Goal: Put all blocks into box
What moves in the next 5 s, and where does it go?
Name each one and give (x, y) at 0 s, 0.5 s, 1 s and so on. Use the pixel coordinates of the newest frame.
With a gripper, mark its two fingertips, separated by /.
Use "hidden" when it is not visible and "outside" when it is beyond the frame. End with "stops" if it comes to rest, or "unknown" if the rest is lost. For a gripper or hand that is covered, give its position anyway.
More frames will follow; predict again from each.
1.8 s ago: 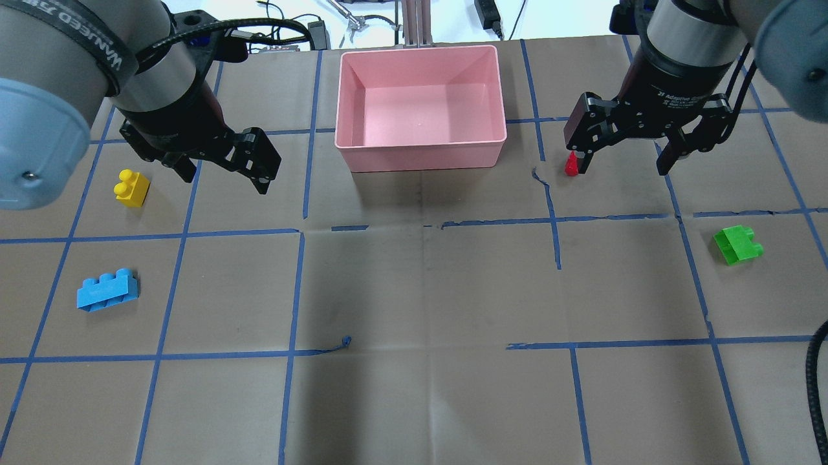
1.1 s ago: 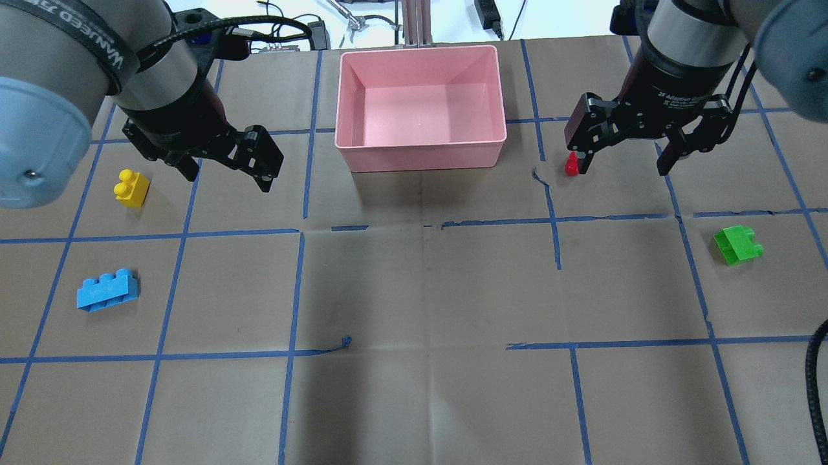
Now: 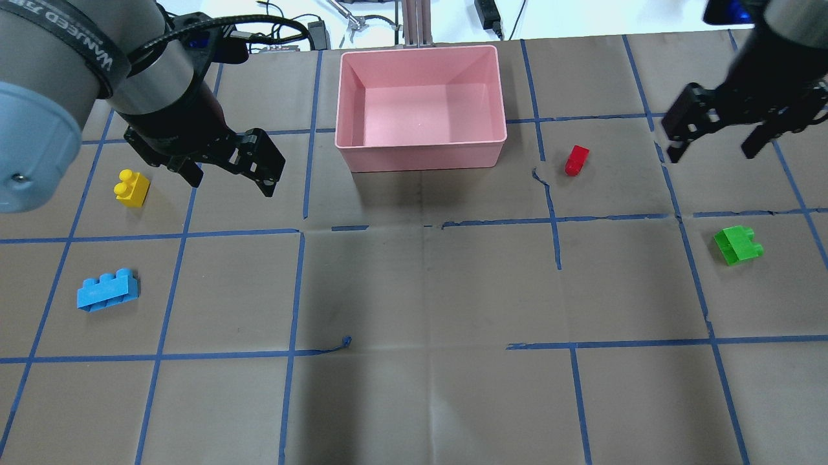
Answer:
robot's left gripper: (204, 184)/(270, 191) (178, 191)/(243, 202) (108, 191)/(150, 221) (81, 218)/(101, 259) (74, 239)/(84, 282) (80, 252)/(85, 295) (90, 259)/(93, 300) (105, 256)/(109, 296) (113, 260)/(116, 300) (119, 267)/(121, 306) (122, 276)/(124, 302)
robot's right gripper: (670, 160)/(739, 156) (783, 177)/outside (808, 211)/outside (778, 234)/(824, 220) (756, 243)/(799, 230) (741, 248)/(783, 236) (733, 252)/(774, 242) (727, 255)/(769, 247) (726, 254)/(766, 246) (726, 248)/(759, 242) (728, 245)/(757, 240)

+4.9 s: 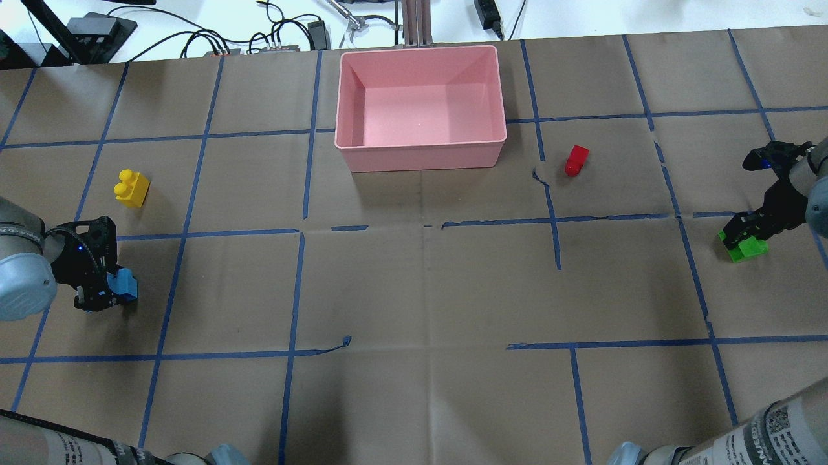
blue block: (107, 291) (125, 265) (142, 239) (215, 172) (287, 139) (359, 113) (384, 110) (394, 116) (404, 122) stops
green block: (744, 242) (756, 211) (767, 181) (768, 120) (738, 106) (701, 101) (663, 98) (624, 96) (585, 94) (516, 100) (472, 114)
robot's left gripper: (122, 275)/(124, 303) (117, 267)/(120, 293) (155, 218)/(166, 243) (215, 156)/(233, 177) (299, 113)/(321, 132) (367, 94)/(388, 113) (390, 69)/(411, 87) (383, 63)/(414, 91) (287, 91)/(314, 122) (153, 142)/(185, 164) (87, 169)/(125, 179)
robot's right gripper: (728, 246)/(757, 240) (733, 233)/(761, 227) (753, 178)/(784, 170) (755, 120)/(789, 114) (691, 100)/(731, 97) (668, 102)/(709, 100) (665, 102)/(705, 100) (660, 100)/(700, 98) (597, 94)/(634, 97) (486, 101)/(520, 105) (452, 112)/(481, 115)

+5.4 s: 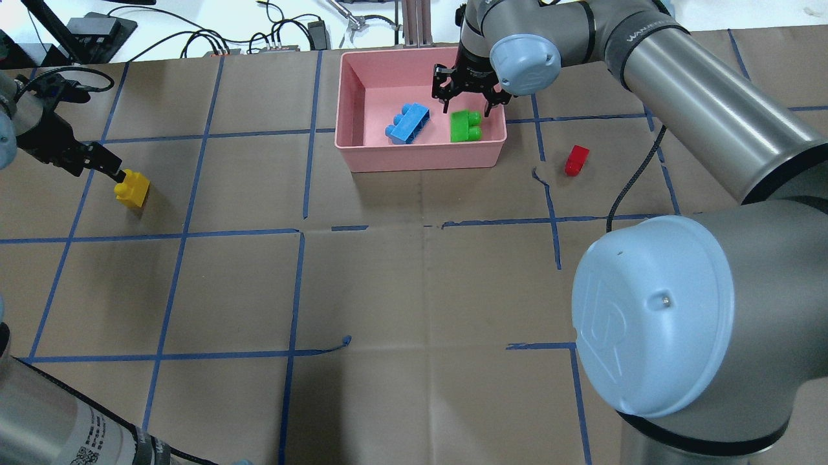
green block: (466, 125) (484, 130) stops
yellow block: (131, 189) (131, 189) (131, 189) (131, 179) (139, 161) (202, 105) (321, 63) (384, 58) (392, 72) (379, 82) (374, 83)
red block: (577, 160) (577, 160) (577, 160) (577, 160) (577, 160) (577, 160) (577, 160) (577, 160) (578, 159) (564, 143) (541, 118)
robot's left gripper: (83, 180)/(124, 182) (99, 194)/(137, 193) (104, 195)/(142, 194) (118, 196)/(137, 196) (124, 169)/(139, 168) (194, 112)/(210, 107) (311, 68)/(327, 61) (391, 60)/(407, 52) (394, 64)/(417, 54) (366, 63)/(393, 57) (321, 87)/(367, 100)
robot's right gripper: (444, 107)/(488, 112) (457, 86)/(506, 91) (527, 93)/(578, 94) (577, 127)/(626, 134) (568, 146)/(613, 161) (562, 152)/(602, 170) (559, 156)/(596, 174) (563, 162)/(588, 174) (568, 164)/(583, 171) (571, 155)/(586, 162) (575, 120)/(592, 127)

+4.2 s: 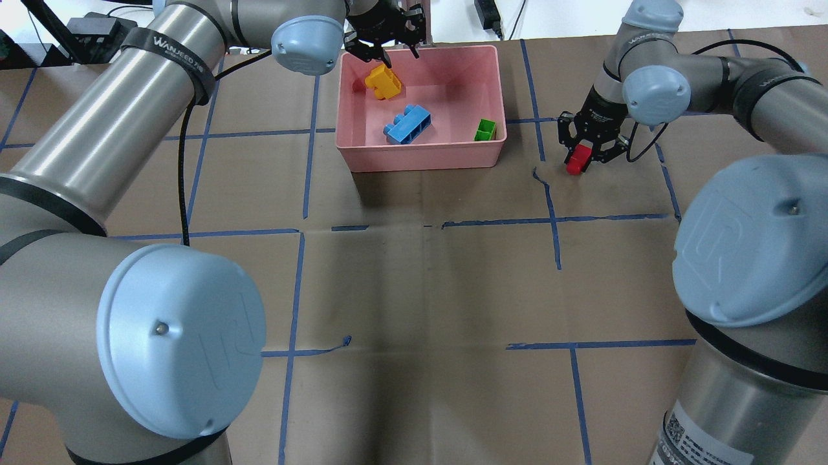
yellow block: (383, 81) (377, 83) (371, 84) (366, 85) stops
red block: (578, 159) (555, 133) (532, 107) (509, 81) (464, 81) (446, 90) (445, 106) (446, 123) stops
robot's left gripper: (384, 62)/(408, 53) (345, 70)/(388, 68) (305, 98)/(349, 118) (274, 113)/(327, 132) (259, 129)/(318, 140) (236, 144)/(297, 150) (231, 157)/(293, 162) stops
robot's right gripper: (569, 162)/(583, 169) (576, 143)/(592, 151) (558, 103)/(575, 109) (490, 85)/(509, 89) (446, 85)/(463, 87) (438, 95)/(474, 98) (437, 104)/(481, 107) (439, 113)/(484, 112) (441, 109)/(487, 107) (486, 86)/(538, 83) (558, 116)/(622, 110)

